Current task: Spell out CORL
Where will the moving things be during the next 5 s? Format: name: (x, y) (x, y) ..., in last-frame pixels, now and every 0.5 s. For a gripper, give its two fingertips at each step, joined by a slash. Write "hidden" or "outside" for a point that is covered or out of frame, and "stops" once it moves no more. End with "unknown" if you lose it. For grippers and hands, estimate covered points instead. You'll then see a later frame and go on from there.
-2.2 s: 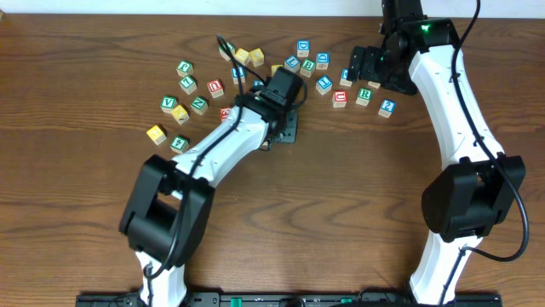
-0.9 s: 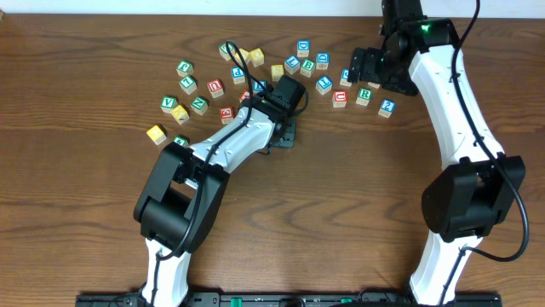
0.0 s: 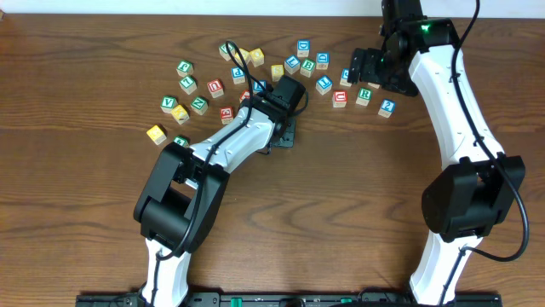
robot's left gripper: (267, 132)/(280, 135) (266, 133)/(279, 135) (264, 137)/(277, 139) (267, 123)/(281, 125) (276, 102)/(289, 107) (281, 110)/(286, 113) (278, 112)/(283, 114) (276, 119)/(280, 121) (271, 123)/(275, 124) (263, 121)/(267, 122) (259, 121)/(263, 121)

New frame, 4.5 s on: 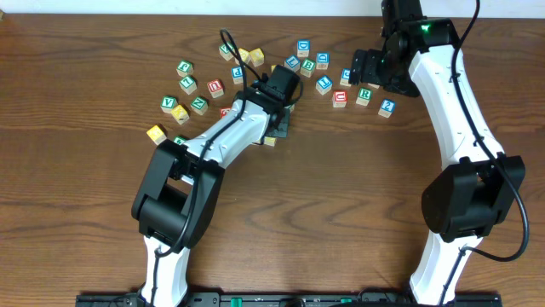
robot's left gripper: (263, 121)/(267, 122) (259, 121)/(263, 121) (258, 116)/(262, 117) (240, 101)/(245, 101) (200, 95)/(212, 95) (169, 95)/(195, 92) (154, 96)/(185, 91) stops
robot's right gripper: (354, 79)/(396, 88) (354, 79)/(396, 88) (354, 79)/(396, 88) (354, 79)/(396, 88) (354, 79)/(396, 88) (352, 77)/(393, 86) (353, 70)/(389, 81) (350, 79)/(384, 90) (351, 78)/(384, 89) (352, 82)/(379, 92) (355, 91)/(376, 100)

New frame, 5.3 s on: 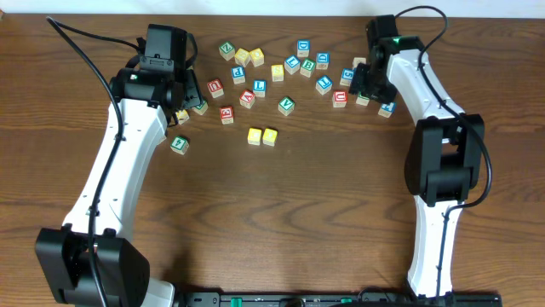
green R block: (364, 96) (364, 96) (364, 97) (364, 97) (367, 98) (353, 100) (320, 106) (296, 129) (289, 137) stops
robot's right gripper: (357, 90)/(376, 97) (359, 88)/(375, 93) (360, 89)/(374, 93) (361, 95)/(372, 98) (365, 99)/(372, 101) (360, 87)/(368, 89) (313, 103)/(323, 103) (288, 126)/(298, 126) (278, 128)/(289, 128) (279, 129)/(290, 129) (269, 112)/(289, 111)

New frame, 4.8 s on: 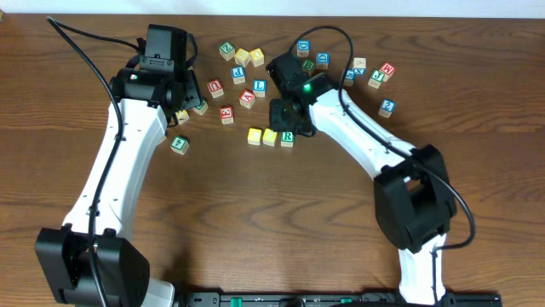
blue L block: (260, 88) (260, 88) (260, 88) hidden hidden hidden hidden hidden (313, 130) (312, 135) (311, 143)
robot's left gripper: (154, 96)/(185, 91) (147, 96)/(178, 90) (137, 100)/(169, 95) stops
robot's right gripper: (276, 123)/(291, 123) (252, 54)/(273, 54) (253, 71)/(270, 72) (251, 79)/(268, 79) (256, 84)/(268, 84) (259, 85)/(269, 85) (261, 75)/(271, 74) (298, 76)/(310, 76) (311, 118)/(321, 117) (304, 133)/(315, 133) (303, 136)/(315, 136)

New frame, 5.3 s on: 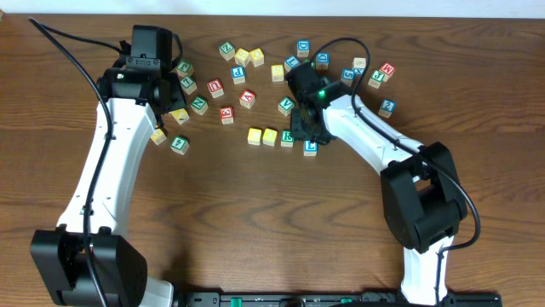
robot's left gripper: (134, 101)/(166, 95) (134, 101)/(166, 95) (134, 101)/(166, 95) (134, 101)/(166, 95) (137, 101)/(169, 95) (154, 100)/(183, 94) (198, 107)/(206, 106) (233, 117)/(236, 117) (236, 125)/(239, 125) (237, 129)/(239, 129) (245, 131)/(246, 131)
robot's right gripper: (302, 132)/(315, 133) (309, 147)/(316, 147) (312, 161)/(313, 161) (308, 148)/(310, 148) (308, 146)/(309, 146) (315, 126)/(322, 126) (333, 119)/(341, 121) (331, 120)/(342, 122) (333, 122)/(344, 125) stops

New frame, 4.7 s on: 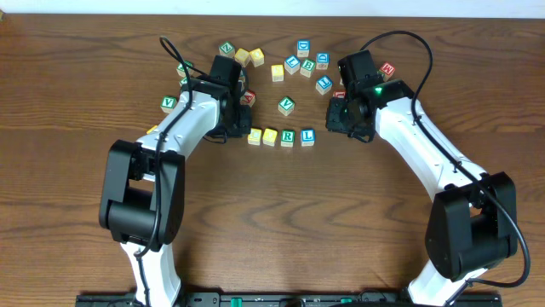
yellow C block: (255, 136) (255, 136) (266, 140) (266, 140) (269, 140) (276, 142) stops
yellow O block: (270, 137) (270, 137) (278, 139) (278, 139) (282, 139) (289, 141) stops
green R block: (288, 138) (288, 138) (290, 138) (291, 138) (295, 139) (301, 139) stops
robot's left gripper: (238, 129)/(239, 129) (245, 131)/(246, 132) (255, 135)/(256, 135) (256, 134)/(257, 134) (260, 133)/(261, 134) (265, 136)/(267, 136) (255, 130)/(257, 130) (218, 93)/(219, 93) (192, 91)/(194, 91) stops
robot's right gripper: (332, 122)/(345, 125) (332, 122)/(346, 125) (333, 122)/(346, 125) (332, 125)/(345, 128) (324, 134)/(334, 136) (322, 135)/(332, 137) (325, 136)/(335, 137) (318, 111)/(329, 112) (283, 103)/(293, 103) (286, 118)/(293, 118) (286, 124)/(292, 124)

